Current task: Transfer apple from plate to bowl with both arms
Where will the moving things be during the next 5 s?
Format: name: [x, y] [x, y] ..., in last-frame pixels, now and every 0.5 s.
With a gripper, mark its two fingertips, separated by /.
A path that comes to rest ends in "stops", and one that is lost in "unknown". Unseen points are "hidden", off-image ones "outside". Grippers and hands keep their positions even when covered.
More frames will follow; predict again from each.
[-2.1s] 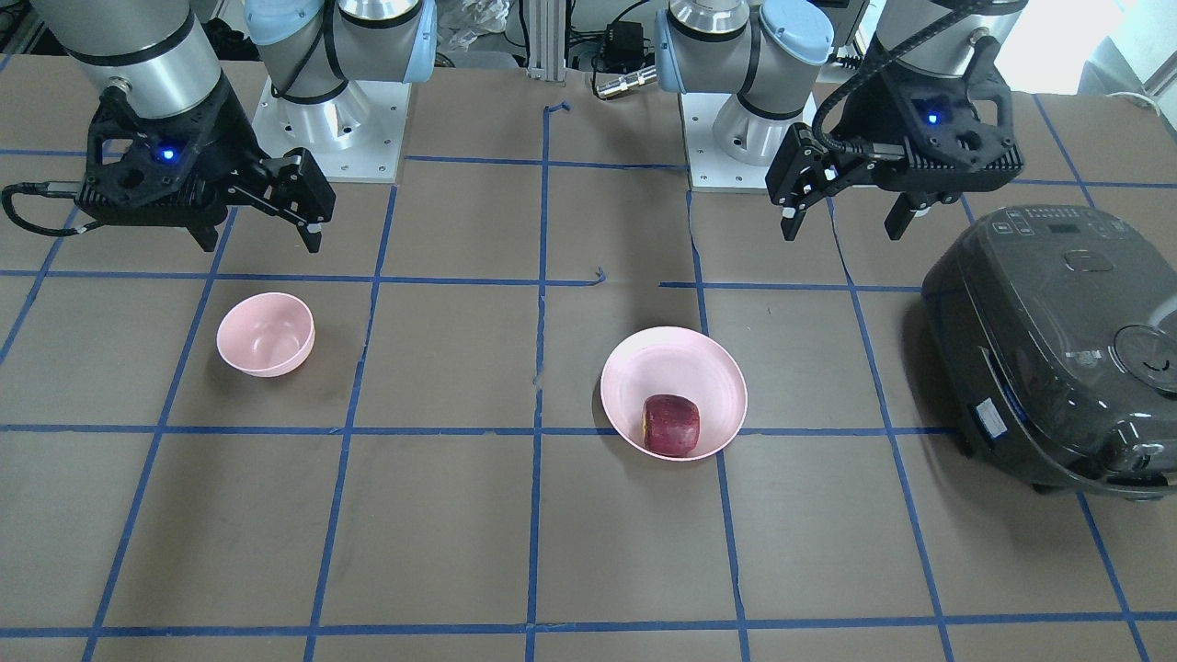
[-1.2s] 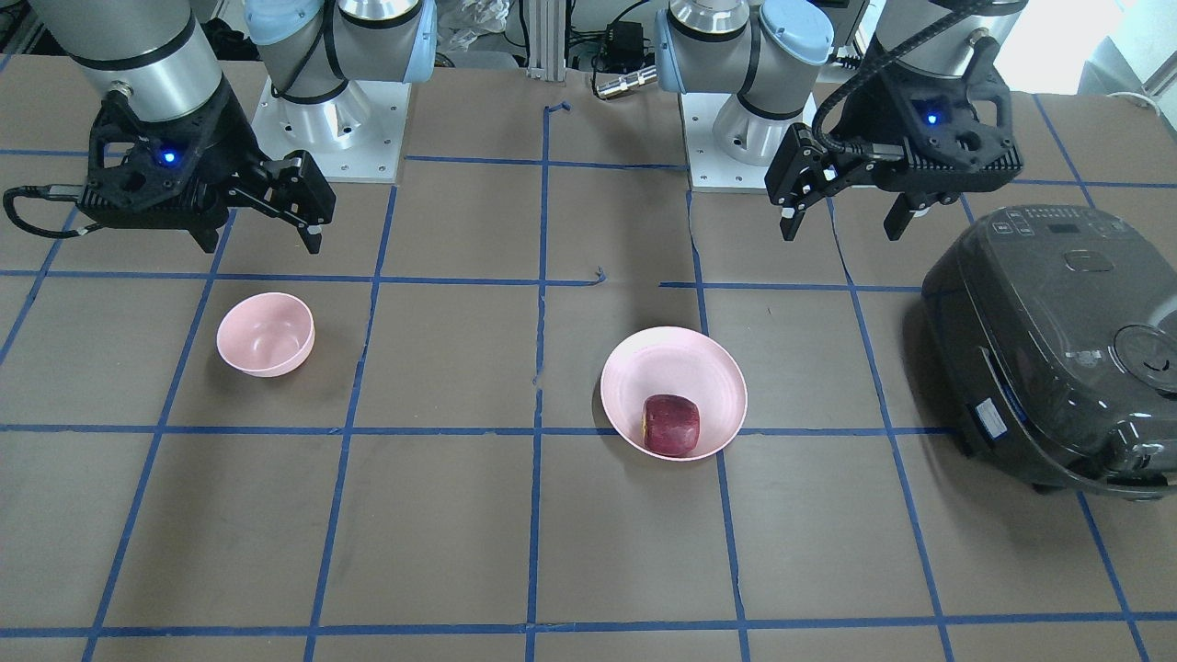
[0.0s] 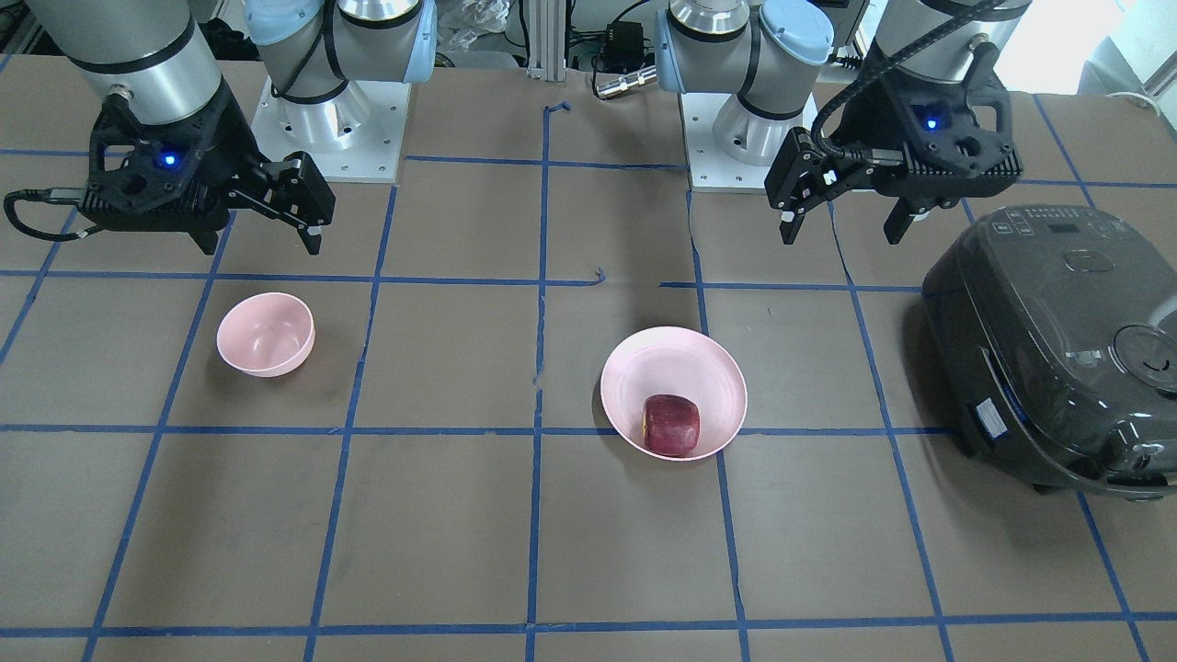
dark red apple: [671, 425] [671, 425] [671, 425] [671, 425] [671, 425] [671, 425] [671, 425] [671, 425] [671, 425] [700, 420] [686, 406]
small pink bowl: [265, 333] [265, 333] [265, 333] [265, 333] [265, 333] [265, 333] [265, 337] [267, 343] [300, 349] [392, 357] [423, 360]
robot's left gripper: [888, 233]/[792, 235] [888, 221]/[792, 223] [878, 245]/[783, 246] [807, 350]/[722, 350] [739, 410]/[664, 412] [719, 424]/[651, 426] [710, 427]/[644, 429] [707, 429]/[644, 430] [708, 429]/[657, 430] [734, 420]/[681, 423] [744, 406]/[689, 409]
robot's right gripper: [313, 247]/[219, 247] [313, 248]/[219, 248] [289, 257]/[194, 260] [195, 294]/[110, 297] [225, 335]/[154, 339] [250, 339]/[187, 346] [257, 344]/[210, 350] [236, 349]/[233, 350] [266, 357]/[263, 358] [367, 366]/[364, 366] [410, 367]/[407, 367]

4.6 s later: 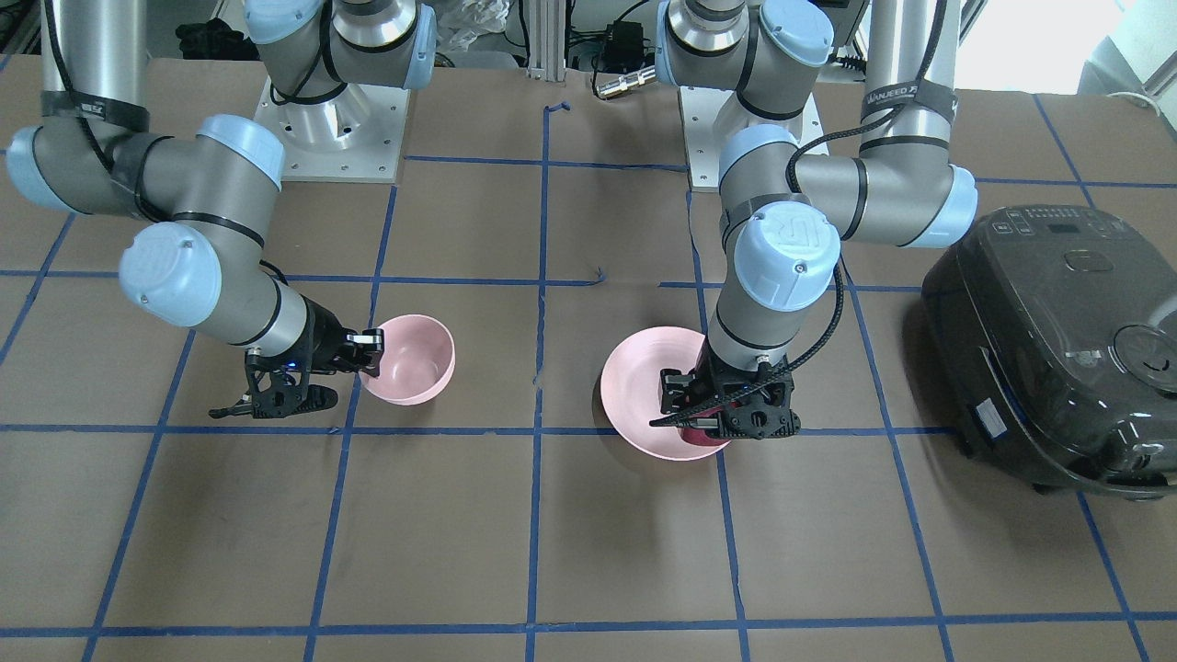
dark red apple: [704, 419] [683, 404] [646, 387] [569, 366] [491, 345] [458, 348] [444, 354] stops
small pink bowl: [406, 359] [426, 360] [439, 360] stops
robot's left gripper: [739, 419]/[685, 421] [739, 403]/[684, 406] [681, 388]/[626, 391] [603, 363]/[547, 365] [520, 346]/[464, 345] [484, 348]/[428, 348] [473, 360]/[418, 361] [471, 362]/[417, 363] [471, 365]/[418, 367] [473, 367]/[420, 369] [477, 360]/[407, 361]
robot's right gripper: [377, 367]/[374, 368] [408, 366]/[406, 367] [407, 357]/[400, 358] [397, 350]/[349, 354] [294, 332]/[215, 328] [236, 316]/[148, 308] [224, 307]/[133, 298] [219, 307]/[128, 298] [217, 304]/[124, 294] stops

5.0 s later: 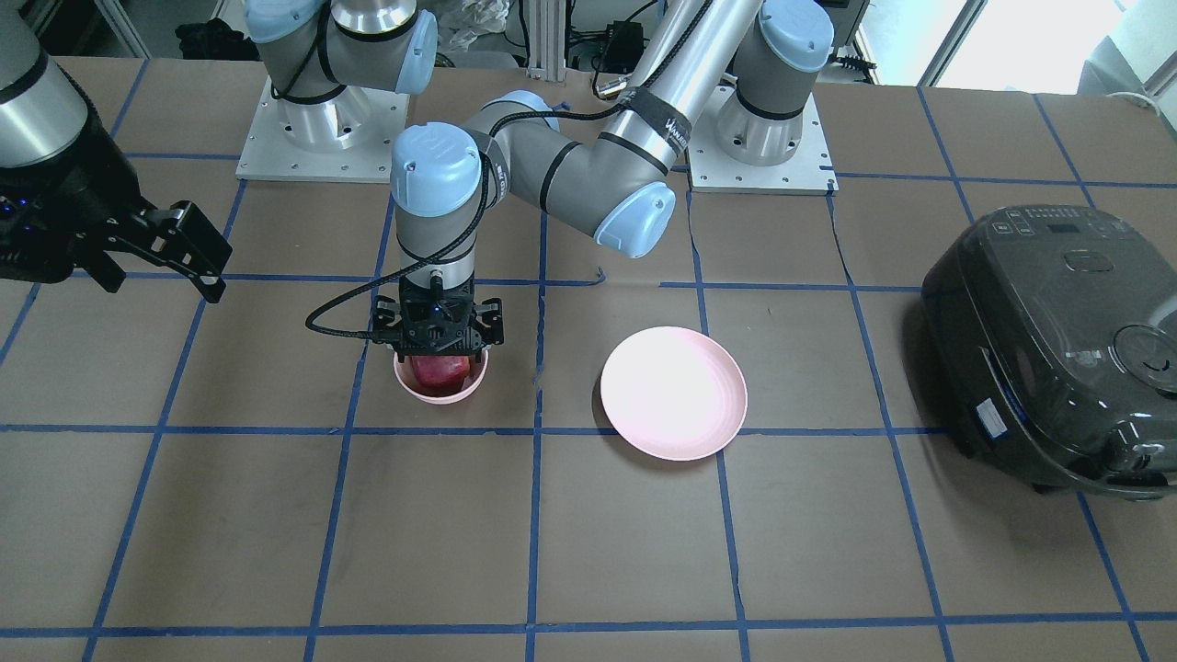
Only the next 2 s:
robot's left gripper: [477, 360]/[407, 361] [530, 355]/[455, 358] [695, 344]/[615, 347] [818, 275]/[731, 276] [853, 215]/[759, 213]
robot's right gripper: [217, 295]/[124, 285] [213, 289]/[120, 278] [231, 273]/[131, 262] [277, 254]/[177, 250] [311, 242]/[212, 242]

